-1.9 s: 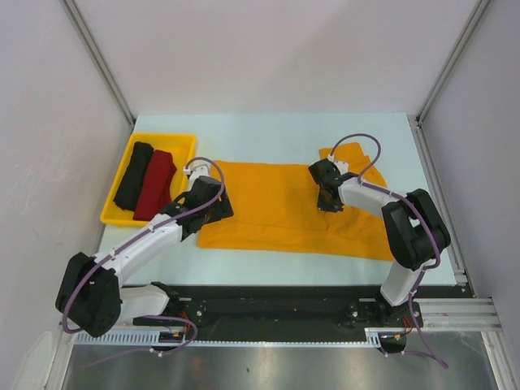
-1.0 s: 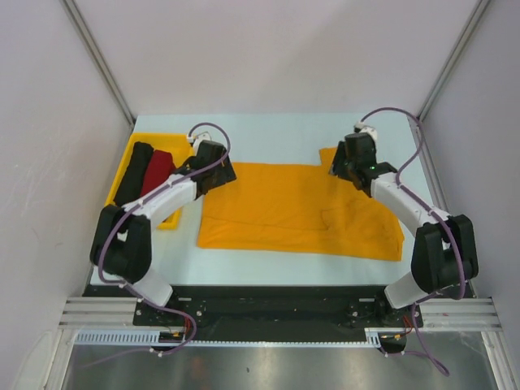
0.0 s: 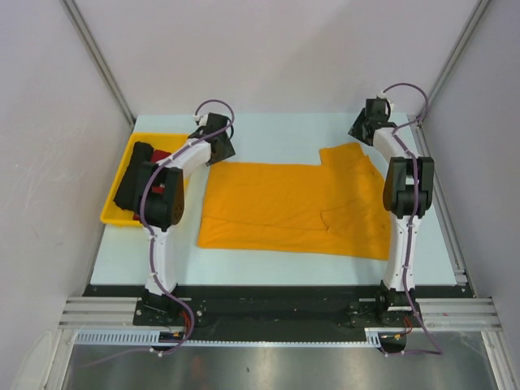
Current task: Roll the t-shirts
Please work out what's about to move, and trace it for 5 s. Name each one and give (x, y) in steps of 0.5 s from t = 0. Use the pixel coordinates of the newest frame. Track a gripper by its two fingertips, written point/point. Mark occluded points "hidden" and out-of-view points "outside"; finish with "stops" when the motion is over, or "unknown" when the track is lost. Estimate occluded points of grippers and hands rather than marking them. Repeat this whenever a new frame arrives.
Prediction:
orange t-shirt: (302, 206) (302, 206) (302, 206) (302, 206) (302, 206) (302, 206) (302, 204) (302, 205) (302, 217) stops
robot's left gripper: (215, 161)/(228, 155) (215, 162)/(228, 157) (212, 163)/(226, 158) (209, 163)/(220, 158) (214, 161)/(216, 160) (215, 160)/(215, 160) (214, 151)/(214, 151) (209, 159)/(209, 159) (203, 184)/(203, 184) (205, 190)/(205, 190) (205, 195)/(205, 195)
robot's right gripper: (353, 134)/(361, 139) (354, 144)/(363, 149) (354, 144)/(361, 146) (353, 144)/(358, 146) (354, 144)/(355, 145) (357, 145)/(357, 145) (362, 135)/(362, 135) (370, 151)/(370, 151) (380, 183)/(380, 183) (383, 198)/(383, 198) (387, 203)/(387, 203)

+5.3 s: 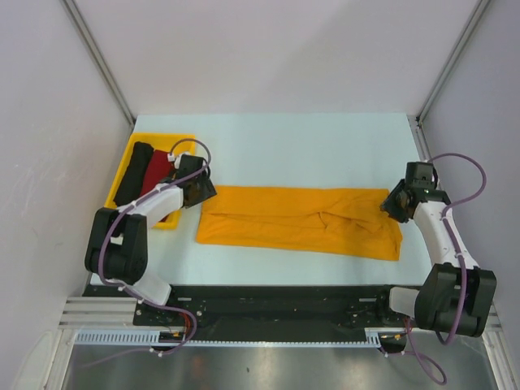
robot's left gripper: (197, 201)/(212, 194) (206, 196)/(221, 190) (219, 199)/(233, 194) (220, 199)/(234, 195) (220, 204)/(234, 199) (233, 210)/(248, 207) (242, 223)/(257, 219) (242, 223)/(257, 220) (241, 220)/(256, 217) (242, 215)/(258, 212) (245, 210)/(260, 207)
robot's right gripper: (383, 209)/(389, 214) (356, 201)/(367, 206) (344, 196)/(357, 200) (343, 203)/(343, 203) (322, 213)/(328, 214) (361, 207)/(375, 216) (369, 229)/(386, 253) (363, 234)/(376, 258) (369, 219)/(378, 246) (369, 213)/(376, 239) (370, 219)/(378, 242)

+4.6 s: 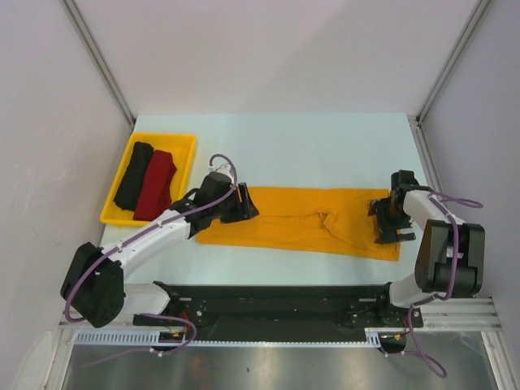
orange t-shirt: (301, 220) (305, 216) (309, 212) (320, 199) (330, 186) (331, 185) (331, 185) (331, 185) (331, 185) (331, 185) (327, 189)
robot's left gripper: (242, 215)/(258, 212) (246, 208)/(261, 205) (252, 202)/(267, 199) (257, 199)/(273, 196) (247, 215)/(263, 211) (238, 222)/(252, 218) (241, 222)/(254, 219) (245, 221)/(254, 218) stops
robot's right gripper: (371, 216)/(377, 241) (370, 218)/(379, 241) (374, 195)/(388, 214) (375, 144)/(392, 159) (371, 132)/(391, 144) (320, 181)/(343, 185) (294, 245)/(305, 241) (299, 260)/(305, 257) (299, 265)/(306, 261) (290, 265)/(299, 257) (296, 260)/(300, 256)

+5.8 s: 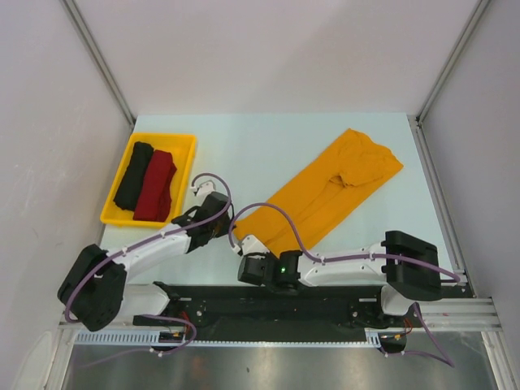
orange t-shirt: (319, 199) (328, 193) stops
robot's left gripper: (231, 224)/(231, 224) (247, 209)/(247, 209) (261, 203)/(261, 203) (266, 203)/(266, 203) (257, 200)/(273, 196) (282, 219)/(282, 219) (283, 227)/(283, 227) (266, 213)/(266, 213) (249, 206)/(255, 204) (241, 221)/(251, 216) (246, 219)/(254, 214)
robot's right gripper: (273, 273)/(273, 273) (278, 262)/(278, 262) (299, 249)/(299, 249) (306, 246)/(306, 246) (309, 235)/(317, 233) (303, 250)/(304, 249) (305, 253)/(306, 253) (305, 253)/(306, 253) (309, 257)/(313, 256) (292, 263)/(299, 259) (294, 262)/(300, 258)

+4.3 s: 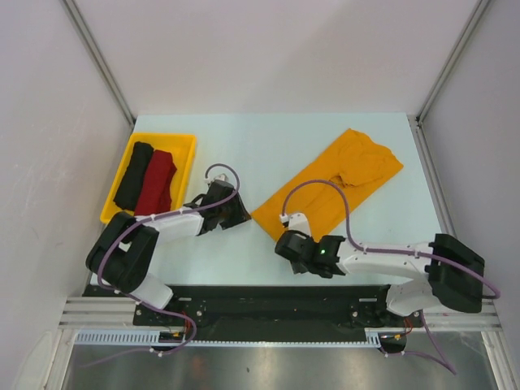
robot's left gripper: (239, 221)/(250, 217) (244, 219)/(253, 214) (249, 215)/(256, 211) (252, 215)/(252, 214) (259, 206)/(259, 206) (265, 201)/(265, 201) (271, 198)/(271, 198) stops
robot's right gripper: (296, 261)/(304, 258) (294, 262)/(300, 258) (296, 261)/(298, 259) (296, 256)/(296, 255) (302, 253)/(302, 253) (310, 248)/(310, 248) (314, 247)/(316, 247) (297, 231)/(301, 230) (292, 223)/(298, 221) (297, 227)/(301, 227) (298, 231)/(301, 231)

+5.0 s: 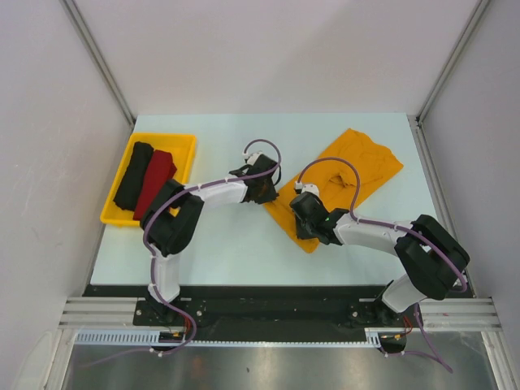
robot's left gripper: (271, 199)/(273, 198) (271, 196)/(276, 195) (285, 211)/(286, 211) (285, 215)/(286, 215) (285, 215)/(286, 215) (285, 215)/(285, 215) (285, 214)/(285, 214) (283, 212)/(285, 211) (266, 191)/(276, 187) (262, 212)/(273, 206) (268, 205)/(274, 201)
robot's right gripper: (299, 231)/(301, 231) (297, 232)/(300, 231) (297, 232)/(300, 231) (301, 235)/(306, 234) (312, 247)/(314, 247) (300, 246)/(307, 243) (297, 247)/(308, 239) (302, 242)/(309, 238) (302, 240)/(306, 239) stops

